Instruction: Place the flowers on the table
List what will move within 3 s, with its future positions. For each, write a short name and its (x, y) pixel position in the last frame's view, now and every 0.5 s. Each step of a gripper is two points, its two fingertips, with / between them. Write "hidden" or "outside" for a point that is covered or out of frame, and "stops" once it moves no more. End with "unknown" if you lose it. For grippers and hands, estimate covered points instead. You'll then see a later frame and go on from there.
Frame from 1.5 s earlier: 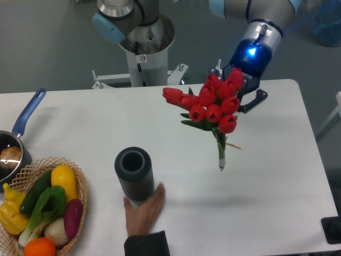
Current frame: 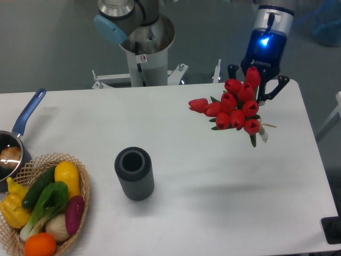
red tulip bouquet: (235, 108) (246, 113) (235, 130) (217, 149) (207, 158) stops
gripper: (255, 115)/(239, 111) (266, 111)/(253, 107) (257, 124)/(246, 119) (236, 143)/(227, 136) (225, 153)/(217, 145) (224, 156)/(212, 145) (235, 164)/(213, 146)

